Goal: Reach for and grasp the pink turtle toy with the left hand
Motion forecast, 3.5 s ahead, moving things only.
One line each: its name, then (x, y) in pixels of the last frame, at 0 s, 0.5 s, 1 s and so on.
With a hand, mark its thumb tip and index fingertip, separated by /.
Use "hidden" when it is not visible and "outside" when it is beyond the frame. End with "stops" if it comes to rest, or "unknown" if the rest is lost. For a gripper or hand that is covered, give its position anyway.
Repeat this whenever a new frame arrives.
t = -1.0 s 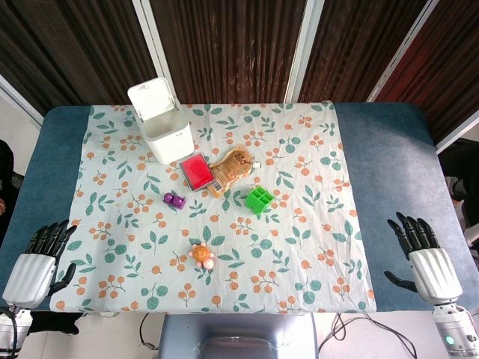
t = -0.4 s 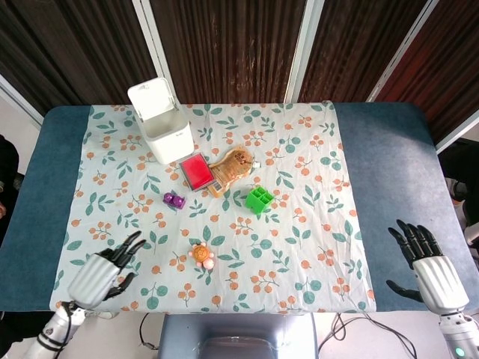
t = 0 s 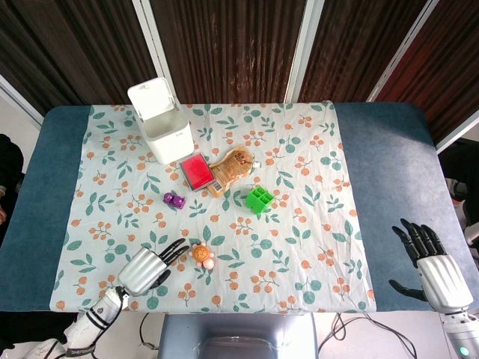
left robot hand: (169, 271)/(188, 248) (192, 266)/(208, 250) (195, 262)/(201, 252) (196, 259)/(202, 248) (195, 262)/(215, 238) (198, 262)/(208, 247) (200, 262)/(210, 249) (201, 264)/(216, 246)

